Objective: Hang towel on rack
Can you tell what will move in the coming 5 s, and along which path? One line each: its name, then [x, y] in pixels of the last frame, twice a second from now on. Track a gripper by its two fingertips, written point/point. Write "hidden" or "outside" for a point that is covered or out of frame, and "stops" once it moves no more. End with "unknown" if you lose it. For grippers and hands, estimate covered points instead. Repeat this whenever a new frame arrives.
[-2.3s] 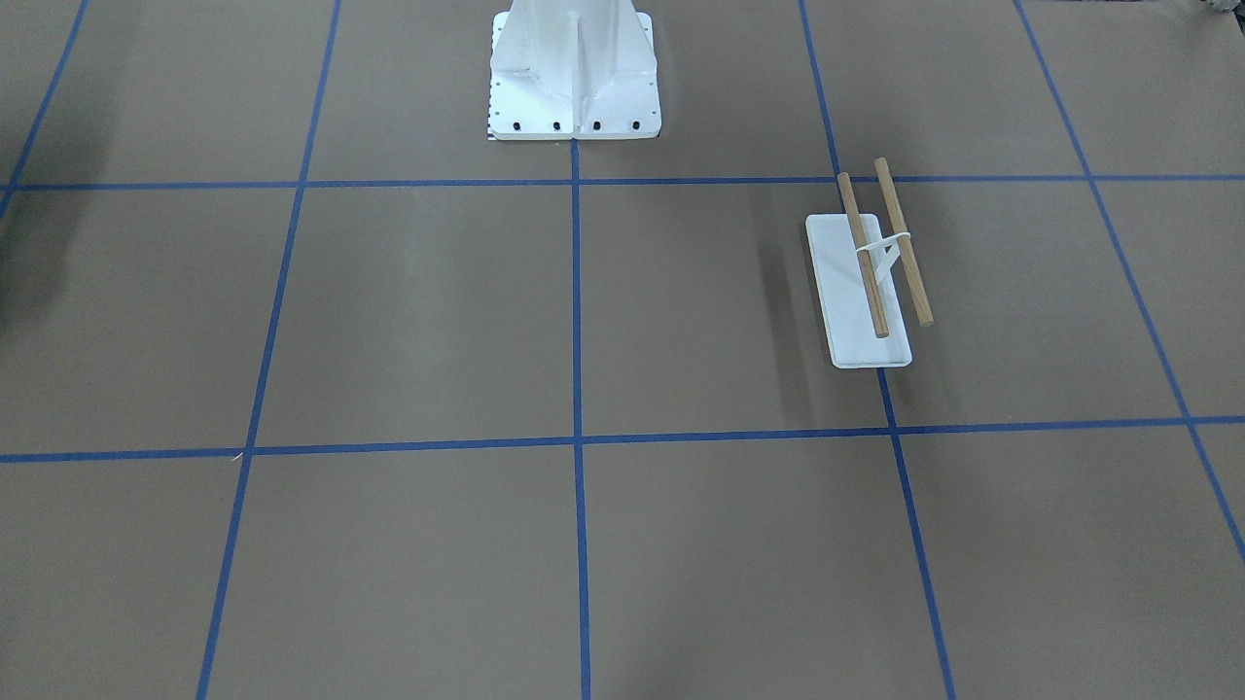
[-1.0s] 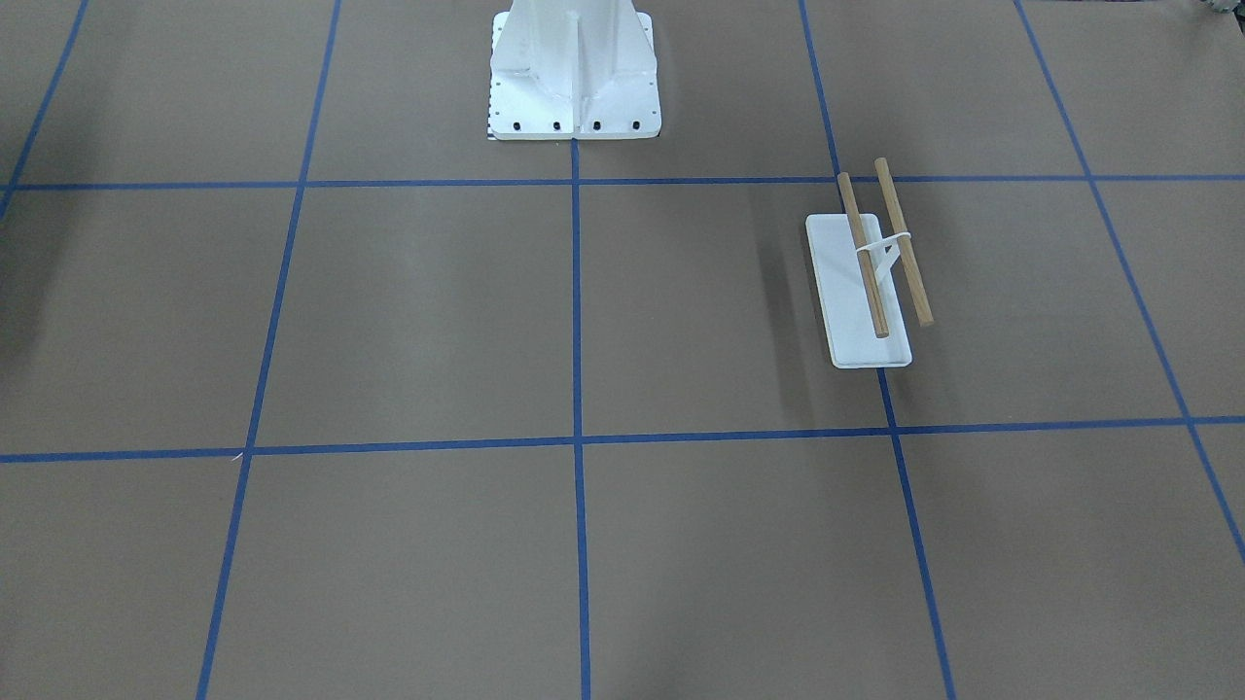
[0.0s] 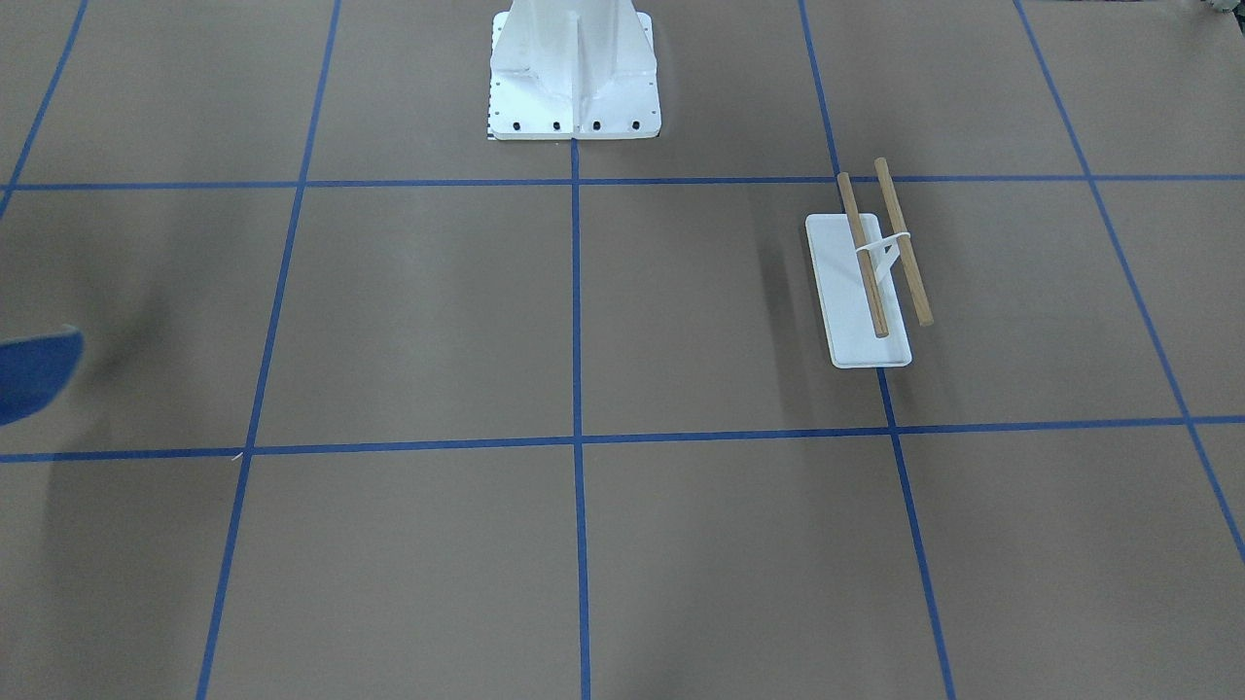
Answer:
blue towel: [19, 375] [260, 356] [417, 315] [565, 271] [653, 246] [656, 249] [659, 251] [661, 252] [661, 249] [666, 244] [672, 238]
robot's left gripper: outside [1233, 271]/[1184, 248] [1095, 277]/[1059, 265] [929, 264]/[891, 263] [802, 254]/[758, 258] [743, 240]/[704, 245] [725, 235]/[686, 240] [708, 226]/[670, 234] [685, 237]/[674, 240] [679, 236]/[678, 237] [686, 230]/[685, 230]
robot's right gripper: outside [297, 330]/[293, 332] [510, 265]/[506, 267] [631, 203]/[628, 205] [670, 193]/[667, 195] [674, 194]/[672, 196] [681, 190]/[678, 192] [681, 191]/[678, 193] [678, 194]/[675, 196] [676, 197]/[671, 199] [680, 175]/[624, 208]

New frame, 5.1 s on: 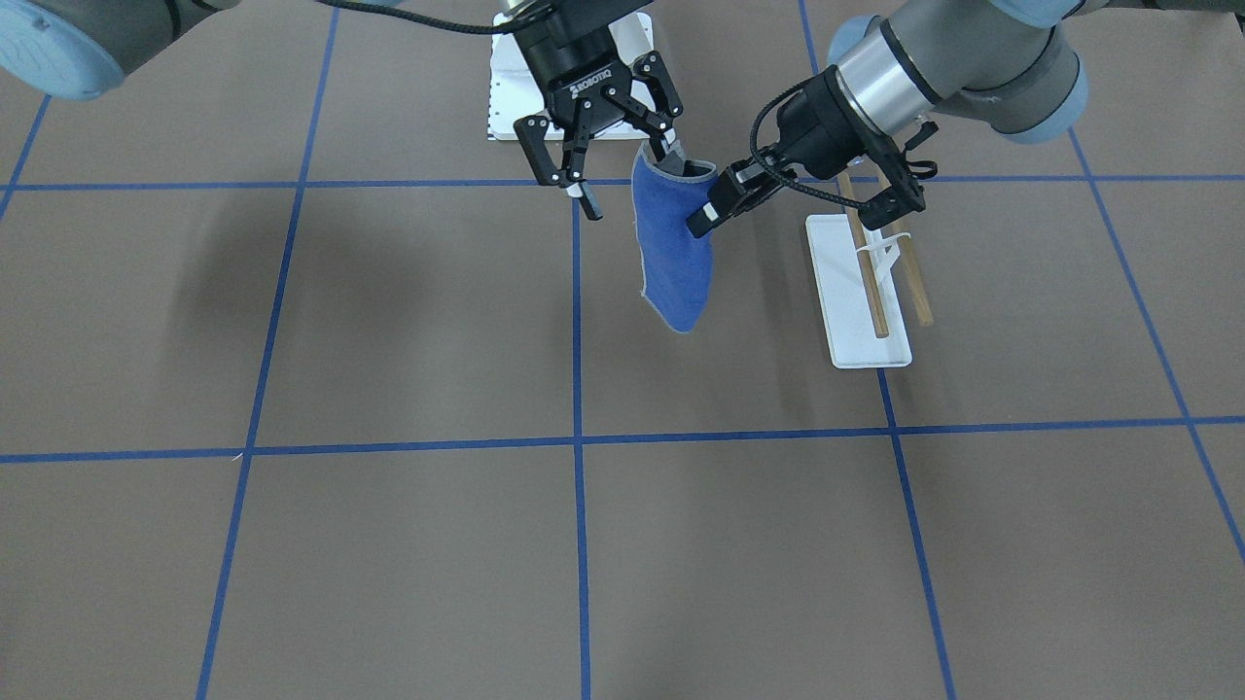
blue towel: [673, 237] [727, 253] [781, 268] [826, 276] [862, 275] [890, 279] [899, 294] [894, 302] [881, 307] stops
robot's left gripper: [691, 231]/[690, 231] [751, 238]/[751, 238] [803, 246]/[802, 246] [850, 249]/[849, 249] [894, 241]/[893, 241] [958, 266]/[957, 266] [979, 291]/[978, 291] [1011, 304]/[974, 293] [1075, 313]/[1020, 296] [1226, 330]/[1153, 313] outside
robot's right gripper: [665, 182]/[600, 221] [537, 251]/[456, 300] [437, 307]/[348, 354] [350, 331]/[257, 372] [282, 346]/[183, 381] [277, 348]/[177, 382] [276, 348]/[177, 382] [275, 349]/[176, 382] [220, 376]/[117, 409] [48, 413]/outside outside

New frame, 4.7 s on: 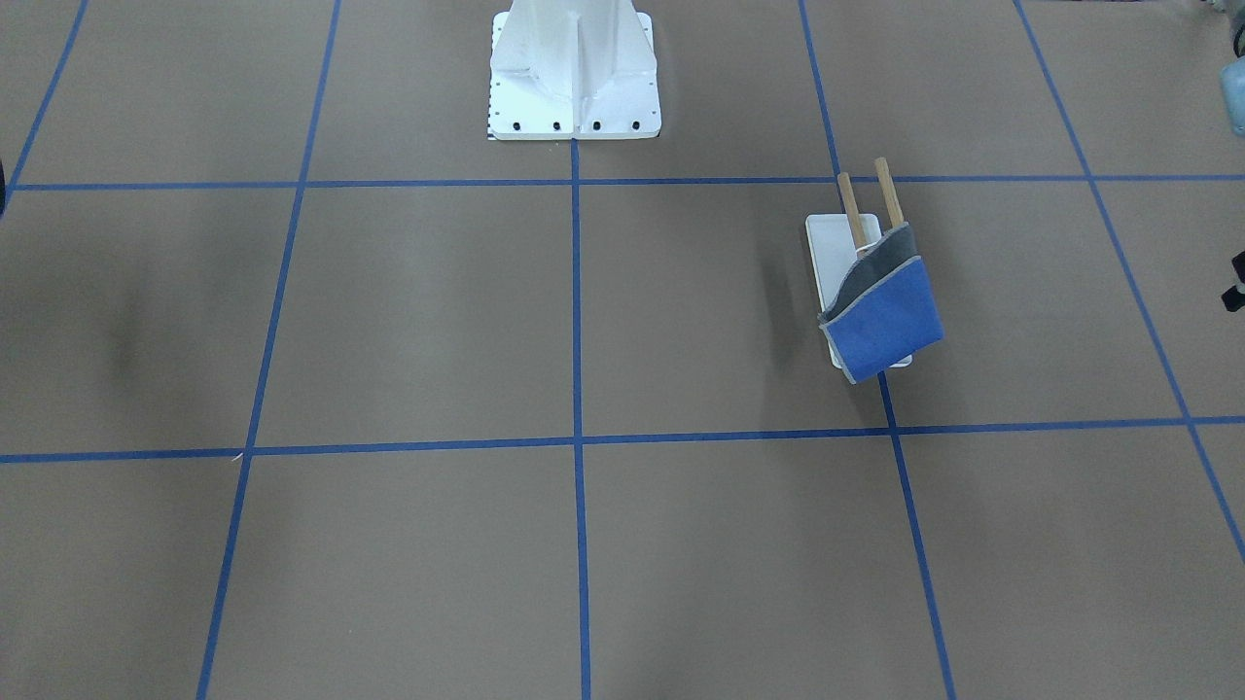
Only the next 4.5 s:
robot's left gripper: outside/[1225, 307] outside outside outside outside stops

